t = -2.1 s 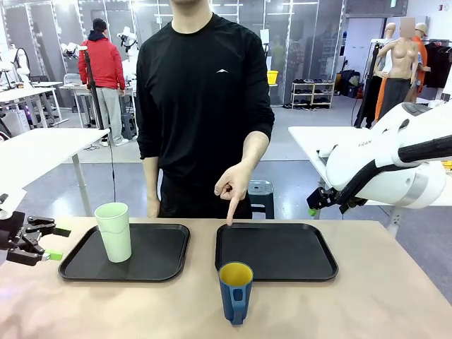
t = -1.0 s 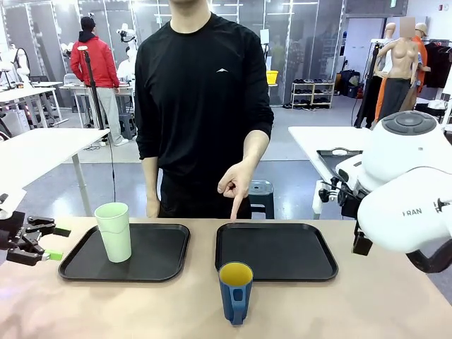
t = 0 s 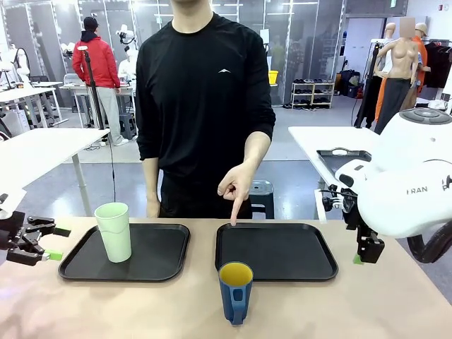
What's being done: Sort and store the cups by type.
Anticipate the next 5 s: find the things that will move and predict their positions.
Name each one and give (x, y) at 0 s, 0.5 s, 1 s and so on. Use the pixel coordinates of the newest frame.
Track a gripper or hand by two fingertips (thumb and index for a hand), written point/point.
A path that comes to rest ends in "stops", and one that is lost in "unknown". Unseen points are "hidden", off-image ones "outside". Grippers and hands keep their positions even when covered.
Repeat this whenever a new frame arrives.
robot's right gripper: (352, 231)/(358, 262) (347, 234)/(355, 265) (312, 256)/(322, 287) (283, 254)/(292, 285) (266, 256)/(274, 284) (261, 257)/(269, 285) (261, 257)/(268, 285) (248, 272)/(259, 302) (245, 279)/(257, 310) (240, 279)/(252, 309) (233, 278)/(245, 309)

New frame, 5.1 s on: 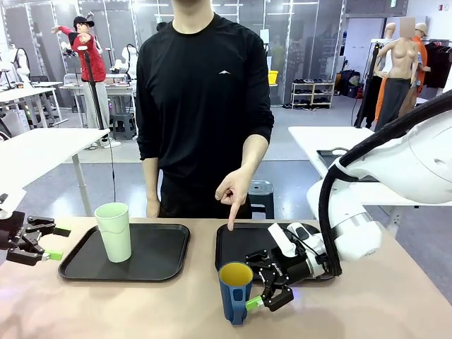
blue mug with yellow interior: (236, 292) (236, 292) (236, 292) (234, 290) (234, 291) (241, 284) (248, 276) (253, 273) (253, 273) (265, 250) (278, 220)
hand on the left: (156, 218)/(152, 225) (156, 218)/(152, 225) (155, 218)/(151, 225) (155, 218)/(151, 225) (155, 218)/(151, 225) (157, 218)/(153, 226) (159, 218)/(154, 226) (162, 219)/(157, 227) stops
hand on the right: (217, 198)/(230, 230) (218, 198)/(231, 230) (218, 198)/(231, 230) (218, 197)/(231, 228) (220, 192)/(228, 196) (232, 202)/(240, 205) (245, 211)/(251, 214) (250, 217)/(256, 220) stops
robot's right gripper: (232, 279)/(244, 309) (228, 280)/(240, 310) (223, 282)/(235, 311) (219, 289)/(228, 309) (219, 288)/(229, 311) (223, 282)/(232, 305) (232, 271)/(242, 296) (237, 268)/(246, 293) (237, 269)/(246, 294) (250, 247)/(257, 268) (268, 212)/(273, 228)

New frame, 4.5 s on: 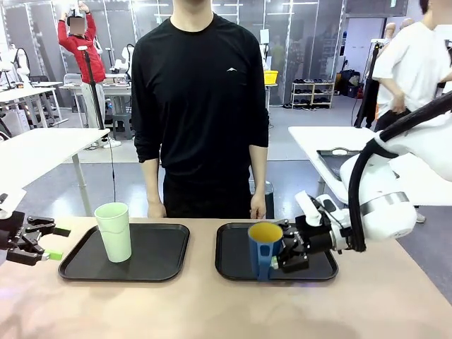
blue mug with yellow interior: (265, 250) (278, 220) (280, 218) (279, 224) (278, 229) (277, 232) (275, 234) stops
robot's right gripper: (250, 247)/(257, 268) (268, 212)/(273, 228) (270, 206)/(274, 221) (271, 212)/(274, 226) (267, 223)/(270, 236) (266, 228)/(269, 241) (266, 231)/(268, 244) (269, 229)/(271, 246) (274, 229)/(275, 245) (283, 231)/(286, 248) (302, 233)/(305, 250)

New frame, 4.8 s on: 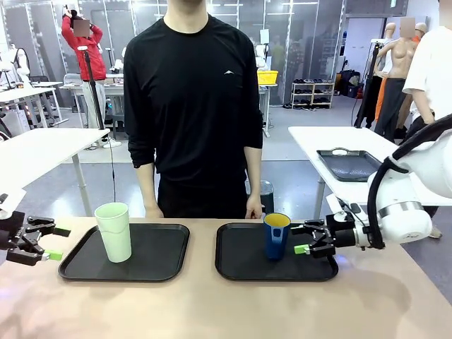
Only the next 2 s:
robot's right gripper: (291, 233)/(294, 250) (321, 229)/(323, 246) (341, 227)/(341, 244) stops

